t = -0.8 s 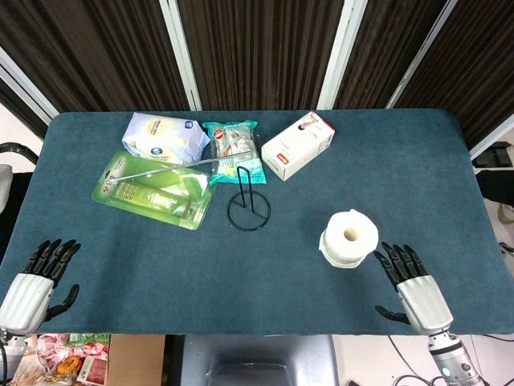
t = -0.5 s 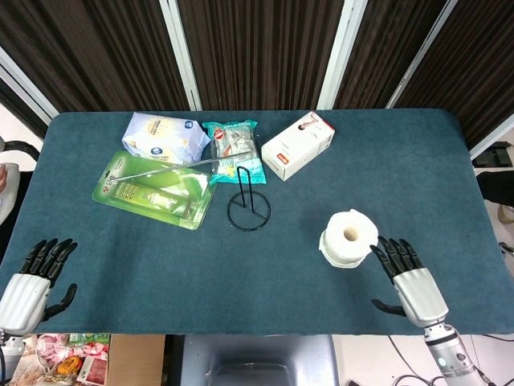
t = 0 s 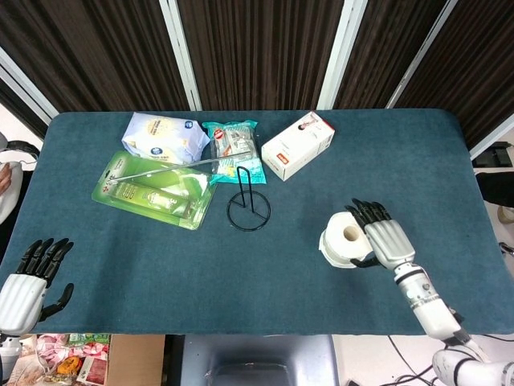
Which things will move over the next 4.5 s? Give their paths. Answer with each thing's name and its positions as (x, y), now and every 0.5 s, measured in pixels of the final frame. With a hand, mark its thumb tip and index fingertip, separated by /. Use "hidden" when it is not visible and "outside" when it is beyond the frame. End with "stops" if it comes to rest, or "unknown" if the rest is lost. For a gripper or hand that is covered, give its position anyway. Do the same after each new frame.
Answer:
white toilet paper roll: (349, 239) (345, 237) (331, 205) (312, 171) (263, 161) (242, 165) (243, 178) (246, 193) (248, 202) (247, 203)
left robot hand: (71, 285)/(72, 244) (71, 284)/(72, 243) (76, 284)/(78, 244) stops
right robot hand: (352, 261)/(346, 207) (349, 260)/(338, 207) (340, 233)/(334, 172) (324, 205)/(322, 137) (272, 192)/(267, 127) (248, 191)/(244, 130) (247, 187)/(247, 120) (275, 216)/(267, 149) (336, 272)/(326, 212) (386, 307)/(385, 250)

